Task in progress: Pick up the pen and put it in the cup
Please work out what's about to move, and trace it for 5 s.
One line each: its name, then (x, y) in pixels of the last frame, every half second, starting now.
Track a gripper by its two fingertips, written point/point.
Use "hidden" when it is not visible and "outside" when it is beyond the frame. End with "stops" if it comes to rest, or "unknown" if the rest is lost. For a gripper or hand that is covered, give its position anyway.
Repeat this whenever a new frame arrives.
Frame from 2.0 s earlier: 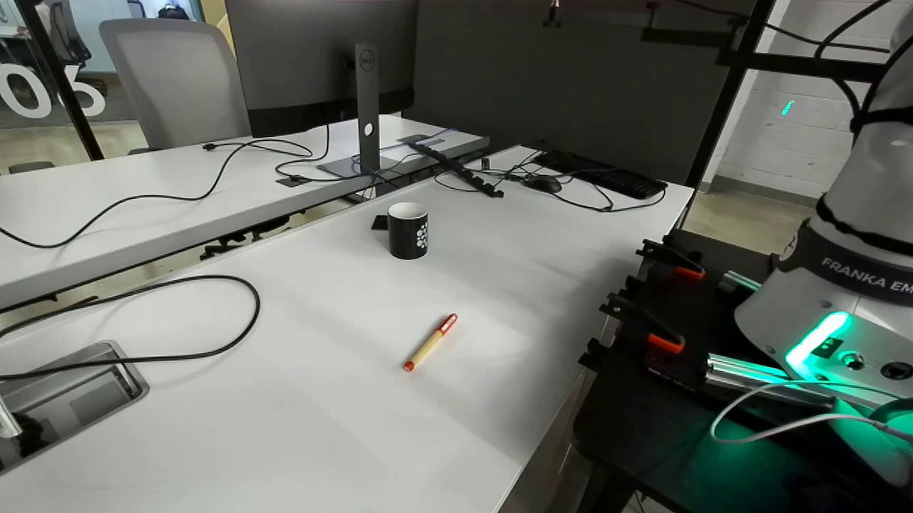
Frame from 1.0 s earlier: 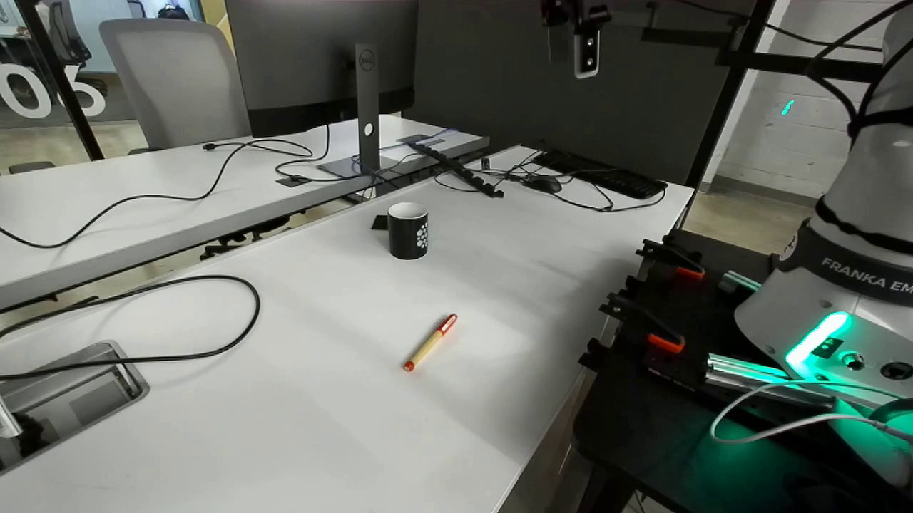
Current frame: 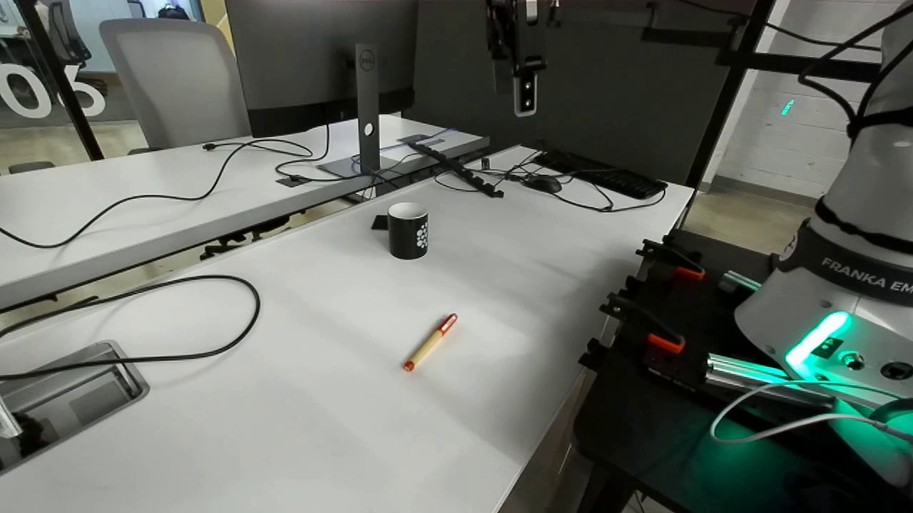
gripper: (502, 93)/(520, 114) (463, 137)/(492, 157) (459, 209)/(498, 222) (445, 236)/(479, 251) (446, 240)/(476, 260) (445, 244)/(478, 264) (440, 277)/(480, 296) (421, 303)/(463, 322) (407, 317)/(452, 330) (413, 321)/(457, 333) (414, 334)/(459, 346)

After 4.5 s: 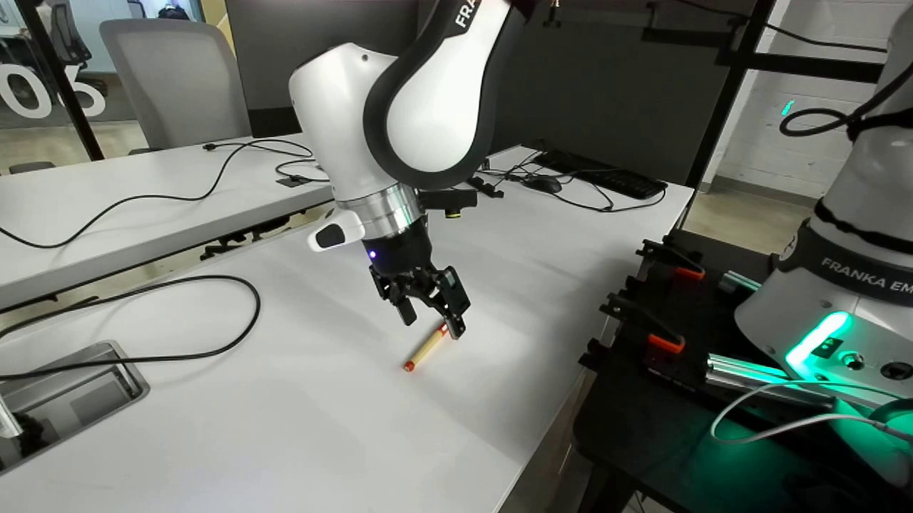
gripper: (413, 321)/(457, 334) (414, 336)/(460, 348) (409, 354)/(455, 369) (409, 354)/(454, 368) (409, 350)/(453, 365) (403, 350)/(447, 365) (407, 354)/(449, 368) (407, 354)/(449, 369) (408, 356)/(448, 369) (422, 364)/(437, 370) (423, 363)/(429, 366)

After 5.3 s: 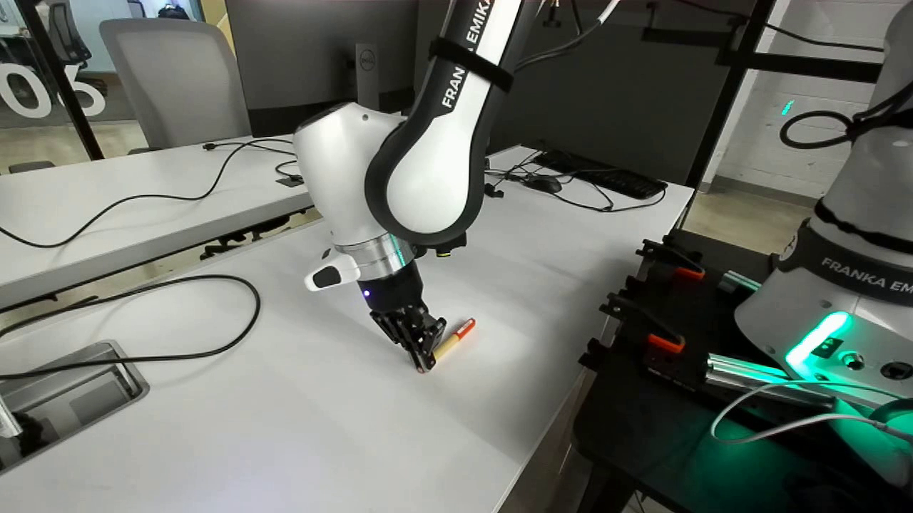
yellow pen with orange cap: (447, 346) (444, 344) (438, 323) (426, 297) (405, 288) (387, 292) (388, 294) (347, 281) (304, 246) (295, 222) (297, 212)
gripper: (423, 363)/(429, 366) (419, 362)/(425, 365) (412, 342)/(418, 345) (403, 308)/(409, 311) (368, 300)/(376, 303) (358, 300)/(366, 303) (359, 301)/(367, 304) (314, 285)/(320, 289) (254, 218)/(257, 225) (262, 190)/(263, 196) (263, 188)/(264, 193)

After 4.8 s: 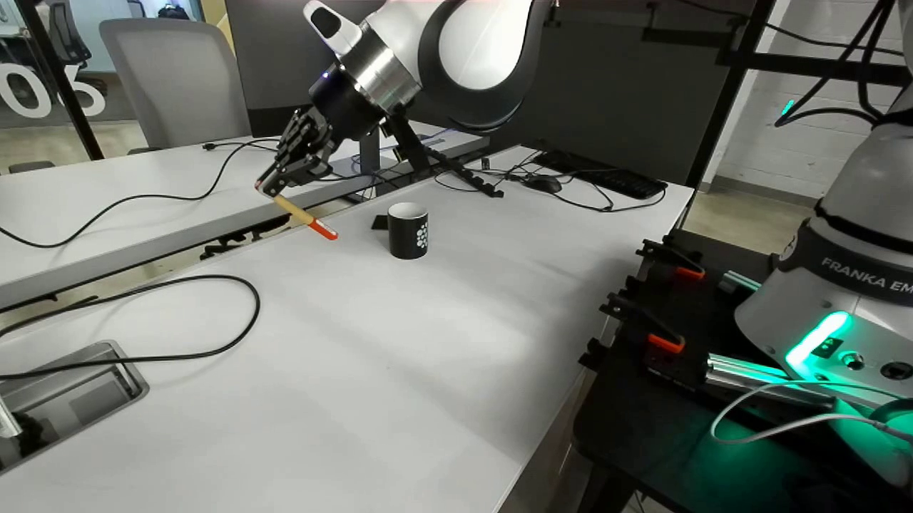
yellow pen with orange cap: (297, 212) (297, 210) (298, 177) (318, 160) (338, 144) (358, 130) (371, 157) (382, 180) (385, 187) stops
gripper: (263, 188)/(264, 193) (263, 188)/(264, 194) (265, 148)/(264, 152) (291, 121)/(290, 125) (316, 107)/(313, 110) (335, 95)/(332, 98) (348, 121)/(346, 123) (361, 157)/(358, 160) (363, 162)/(360, 164) (361, 160)/(358, 162) (367, 155)/(364, 157)

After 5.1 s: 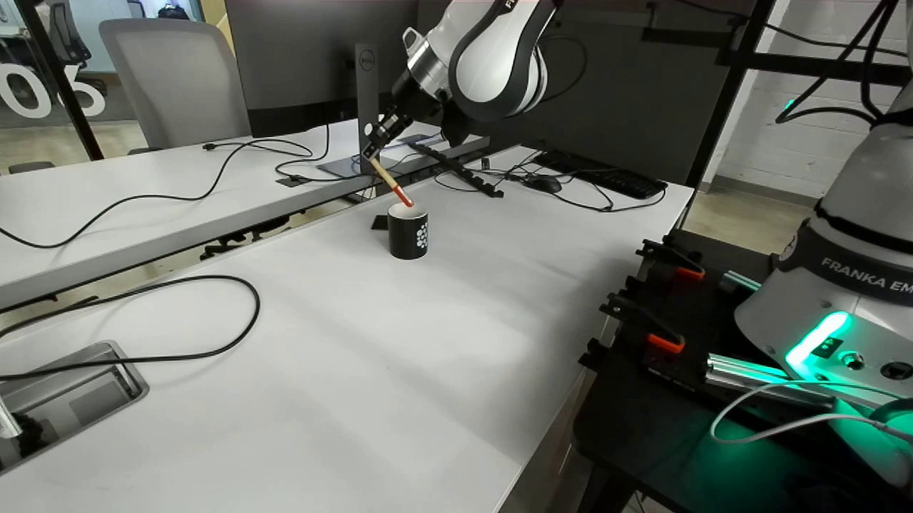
yellow pen with orange cap: (391, 181) (394, 180) (399, 183) (403, 188) (400, 184) (394, 181) (394, 181) (394, 181) (396, 195) (401, 220) (402, 225)
gripper: (369, 155)/(366, 157) (373, 154)/(370, 156) (377, 156)/(374, 158) (385, 163)/(382, 165) (381, 159)/(378, 161) (376, 155)/(372, 157) (376, 157)/(372, 159) (376, 157)/(372, 159) (376, 157)/(372, 159) (384, 152)/(367, 161) (391, 148)/(367, 160)

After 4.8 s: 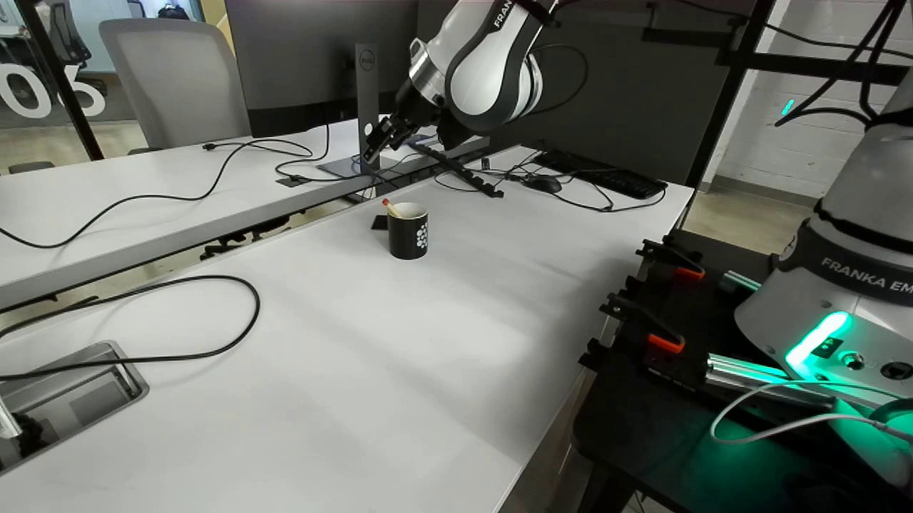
gripper: (390, 148)/(366, 160) (390, 148)/(366, 160) (368, 142)/(347, 159) (351, 111)/(332, 133) (341, 105)/(329, 134) (304, 103)/(306, 139) (312, 91)/(314, 125) (310, 71)/(309, 103) (323, 69)/(313, 95) (333, 59)/(313, 80) (337, 61)/(314, 81)

